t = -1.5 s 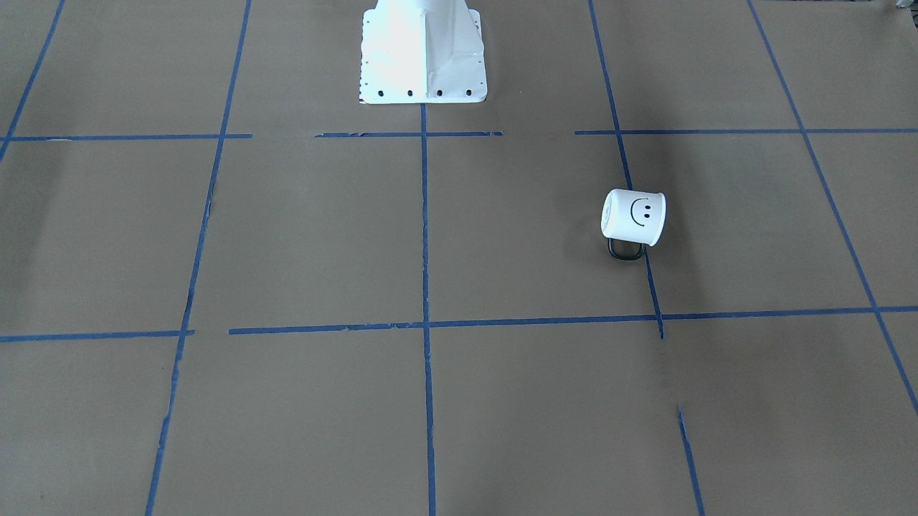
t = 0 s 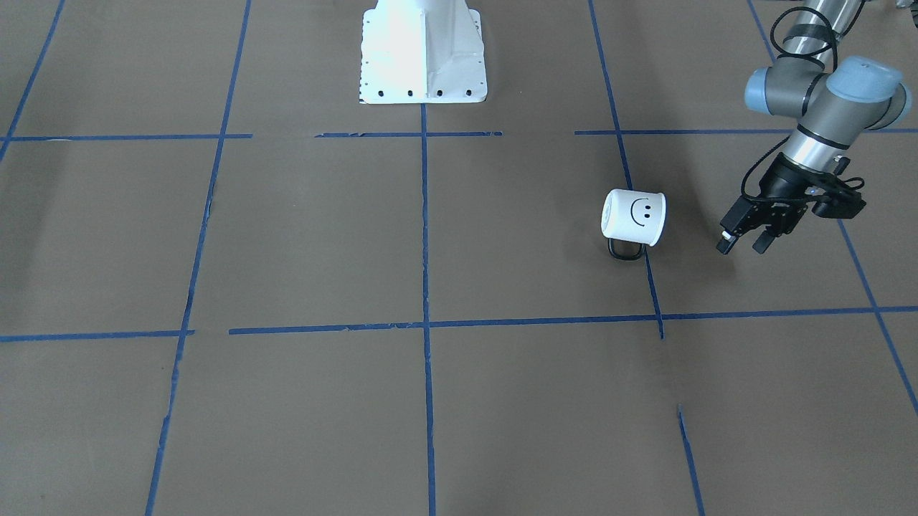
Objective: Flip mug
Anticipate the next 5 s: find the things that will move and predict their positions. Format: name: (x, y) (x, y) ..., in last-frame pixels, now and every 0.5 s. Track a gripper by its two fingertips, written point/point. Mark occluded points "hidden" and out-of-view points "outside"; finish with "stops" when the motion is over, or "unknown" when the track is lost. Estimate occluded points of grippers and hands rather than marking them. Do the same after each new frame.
white smiley mug with black handle: (633, 219) (633, 219) (633, 219) (626, 214) (615, 205) (576, 195) (522, 184) (468, 173) (439, 204) (437, 204) (433, 195)
robot's left gripper: (756, 253)/(722, 252) (681, 225)/(653, 207) (652, 218)/(630, 191) (628, 194)/(616, 177) (600, 174)/(599, 172) (569, 163)/(567, 161) (509, 161)/(505, 161) (439, 156)/(436, 157) (408, 191)/(404, 192) (417, 195)/(413, 195) (413, 177)/(408, 178)

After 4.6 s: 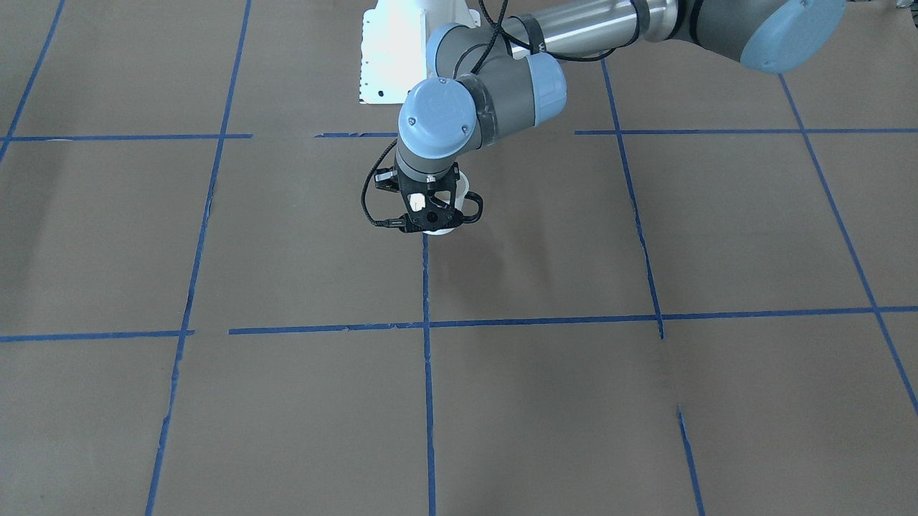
robot's left gripper: (415, 190)/(411, 191) (411, 175)/(406, 176) (418, 167)/(388, 168) (474, 164)/(423, 164) (610, 210)/(556, 205) (804, 241)/(746, 228) outside outside stops

